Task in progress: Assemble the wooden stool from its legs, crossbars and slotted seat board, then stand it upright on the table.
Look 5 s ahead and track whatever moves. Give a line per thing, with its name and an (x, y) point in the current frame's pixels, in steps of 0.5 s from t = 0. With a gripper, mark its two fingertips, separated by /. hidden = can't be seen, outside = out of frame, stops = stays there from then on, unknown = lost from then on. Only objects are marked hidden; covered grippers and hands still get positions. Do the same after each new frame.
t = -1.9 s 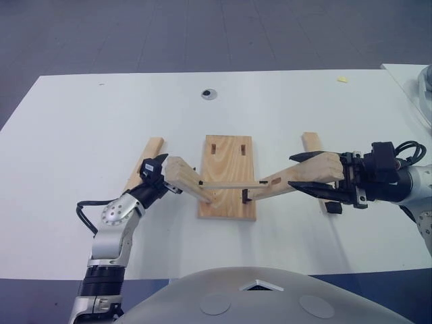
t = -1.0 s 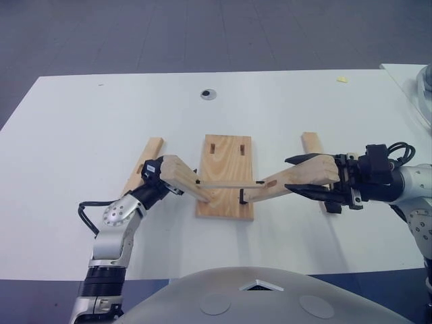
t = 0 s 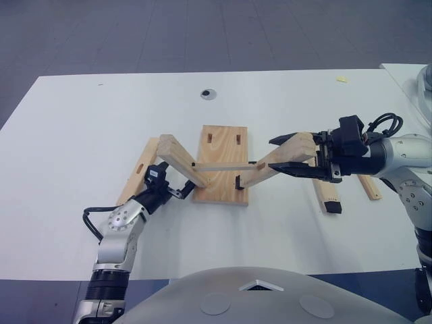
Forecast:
slotted wooden seat board: (223, 165) (222, 164) (222, 165) (222, 165) (222, 165) (222, 165) (223, 165) (224, 165) (224, 165) (222, 165) (224, 154)
wooden stool leg: (180, 161) (176, 160) (180, 160) (180, 160) (180, 160) (180, 160) (181, 160) (184, 161) (185, 162) (183, 161) (184, 142)
wooden stool leg: (279, 161) (276, 155) (279, 164) (280, 163) (284, 159) (284, 163) (285, 163) (283, 160) (275, 158) (269, 159) (264, 148)
wooden crossbar with black ends: (225, 166) (221, 163) (223, 164) (223, 164) (223, 164) (223, 164) (224, 164) (227, 165) (229, 165) (226, 164) (224, 150)
right gripper: (269, 142)/(268, 165) (267, 134)/(265, 157) (274, 141)/(271, 164) (276, 142)/(272, 165) (280, 139)/(278, 161) (280, 142)/(278, 164) (280, 143)/(278, 165) (275, 141)/(275, 162) (265, 138)/(266, 160) (258, 140)/(258, 162) (254, 128)/(251, 147)

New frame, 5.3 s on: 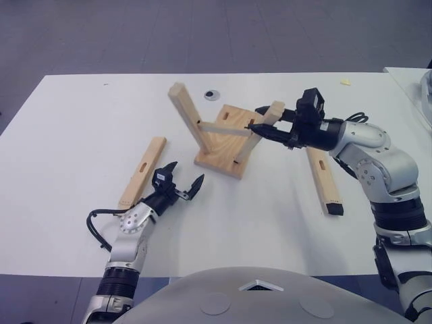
slotted wooden seat board: (228, 141) (227, 146) (221, 141) (221, 141) (222, 141) (222, 140) (222, 140) (236, 146) (236, 146) (259, 144) (234, 143)
wooden stool leg: (190, 117) (183, 122) (176, 113) (176, 113) (178, 114) (178, 114) (178, 114) (205, 132) (205, 131) (215, 140) (241, 101)
wooden stool leg: (260, 132) (255, 139) (244, 134) (244, 134) (248, 133) (248, 132) (248, 132) (283, 133) (283, 132) (294, 121) (302, 130)
wooden crossbar with black ends: (225, 129) (220, 136) (211, 128) (211, 128) (214, 130) (215, 130) (215, 130) (242, 140) (242, 139) (254, 138) (266, 125)
left gripper: (178, 161)/(204, 173) (180, 157)/(205, 171) (184, 108)/(206, 138) (221, 41)/(237, 99) (213, 32)/(247, 85) (13, 0)/(86, 0) (140, 91)/(171, 115) (173, 105)/(200, 132) (171, 111)/(200, 131) (184, 124)/(215, 143) (188, 83)/(228, 103)
right gripper: (254, 110)/(248, 126) (259, 144)/(248, 160) (264, 128)/(252, 148) (266, 134)/(252, 151) (266, 135)/(252, 152) (289, 109)/(267, 119) (306, 122)/(279, 124) (333, 130)/(307, 128) (321, 115)/(297, 120) (330, 98)/(306, 103) (317, 124)/(293, 129)

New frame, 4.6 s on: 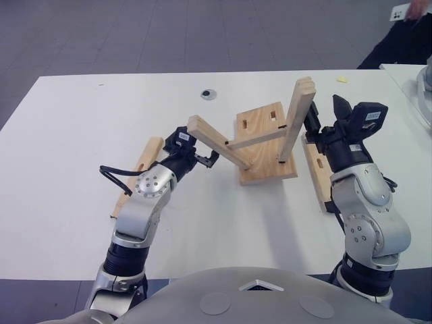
slotted wooden seat board: (265, 144) (226, 143) (231, 143) (238, 146) (238, 149) (233, 150) stops
wooden stool leg: (218, 142) (247, 91) (223, 102) (207, 123) (198, 132) (192, 128) (188, 126) (188, 124) stops
wooden stool leg: (297, 119) (303, 132) (294, 132) (287, 132) (278, 136) (268, 143) (262, 146) (263, 144) stops
wooden crossbar with black ends: (257, 138) (268, 122) (254, 126) (244, 136) (237, 142) (229, 143) (224, 143) (225, 140) stops
left gripper: (187, 128)/(218, 146) (188, 72)/(230, 92) (176, 80)/(215, 100) (173, 103)/(205, 126) (186, 91)/(213, 125) (203, 49)/(230, 98) (232, 83)/(245, 125) (227, 45)/(253, 95) (227, 87)/(243, 128) (103, 15)/(163, 21) (119, 76)/(161, 100)
right gripper: (333, 95)/(308, 99) (313, 131)/(289, 136) (306, 131)/(281, 136) (301, 128)/(279, 134) (298, 124)/(275, 130) (293, 122)/(269, 127) (290, 121)/(265, 126) (290, 121)/(265, 126) (290, 122)/(265, 126) (292, 124)/(269, 128) (352, 144)/(323, 136)

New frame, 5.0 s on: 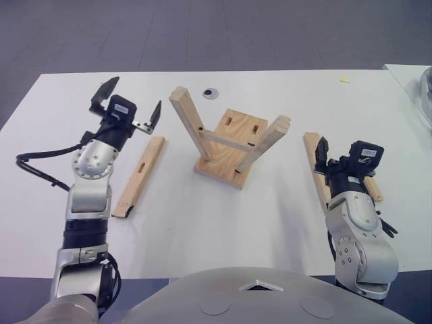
slotted wooden seat board: (230, 149) (248, 162) (242, 169) (242, 169) (242, 169) (240, 169) (238, 168) (236, 168) (244, 150) (244, 165) (242, 164)
wooden stool leg: (190, 124) (221, 151) (217, 168) (217, 168) (217, 168) (217, 169) (217, 170) (217, 171) (283, 146) (311, 140) (308, 140)
wooden stool leg: (265, 143) (306, 153) (303, 161) (303, 161) (303, 161) (302, 159) (300, 157) (298, 155) (302, 106) (275, 99) (273, 97)
wooden crossbar with black ends: (227, 140) (260, 161) (257, 171) (257, 171) (257, 171) (256, 171) (255, 170) (254, 169) (289, 126) (286, 126) (284, 126)
left gripper: (119, 76)/(161, 100) (210, 90)/(235, 123) (172, 37)/(208, 78) (214, 59)/(247, 93) (256, 81)/(286, 108) (248, 87)/(270, 116) (228, 89)/(240, 123) (209, 91)/(211, 130) (200, 106)/(202, 138) (213, 175)/(209, 215) (178, 96)/(186, 131)
right gripper: (352, 144)/(323, 136) (331, 122)/(303, 119) (327, 68)/(300, 74) (308, 74)/(288, 79) (290, 79)/(276, 83) (284, 116)/(273, 124) (282, 160)/(273, 175) (279, 205)/(272, 226) (301, 159)/(281, 172) (307, 138)/(286, 148) (308, 159)/(291, 174)

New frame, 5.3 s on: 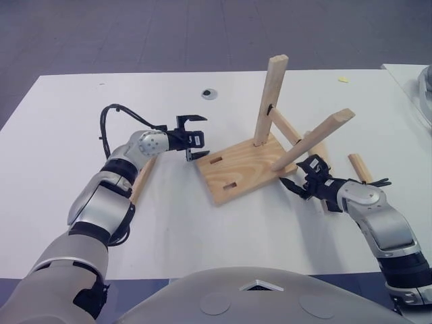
slotted wooden seat board: (245, 167) (254, 173) (251, 175) (248, 176) (245, 176) (243, 177) stops
wooden stool leg: (313, 139) (296, 107) (270, 101) (270, 103) (270, 105) stops
wooden stool leg: (271, 100) (230, 104) (209, 115) (207, 115) stops
wooden crossbar with black ends: (286, 126) (262, 115) (240, 116) (239, 117) stops
plain wooden crossbar: (365, 176) (365, 176) (365, 176) (365, 176) (364, 177) (362, 177) (354, 168) (320, 122) (286, 75) (257, 41) (251, 50)
left gripper: (207, 119)/(210, 152) (224, 167)/(223, 202) (213, 150)/(218, 184) (203, 149)/(211, 182) (197, 149)/(207, 181) (192, 149)/(204, 181) (193, 139)/(206, 168) (218, 90)/(232, 108) (242, 40)/(258, 48) (261, 2)/(277, 1) (250, 8)/(263, 7)
right gripper: (296, 163)/(279, 178) (296, 140)/(278, 152) (292, 136)/(273, 147) (292, 163)/(277, 180) (315, 165)/(302, 177) (339, 167)/(326, 175) (352, 158)/(339, 164) (321, 107)/(307, 115) (289, 57)/(274, 67) (263, 21)/(247, 34) (256, 37)/(241, 48)

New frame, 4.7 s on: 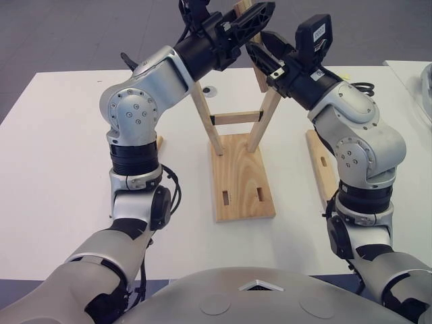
plain wooden crossbar: (253, 46) (250, 53) (253, 63) (191, 63) (128, 85) (129, 110) (129, 135) (130, 148) (130, 151) (132, 152) (131, 148)
left gripper: (259, 5)/(275, 3) (244, 9)/(256, 9) (250, 22)/(262, 23) (182, 26)/(195, 27) (116, 54)/(130, 55) (117, 83)/(130, 84) (118, 113)/(130, 113) (119, 128)/(130, 127) (119, 132)/(130, 131) (122, 133)/(132, 132) (120, 129)/(131, 128)
right gripper: (261, 32)/(246, 44) (252, 40)/(238, 50) (258, 38)/(241, 50) (281, 42)/(253, 52) (296, 61)/(268, 66) (299, 70)/(271, 74) (302, 79)/(275, 82) (301, 83)/(275, 86) (298, 84)/(271, 87) (296, 84)/(270, 87) (292, 85)/(265, 89)

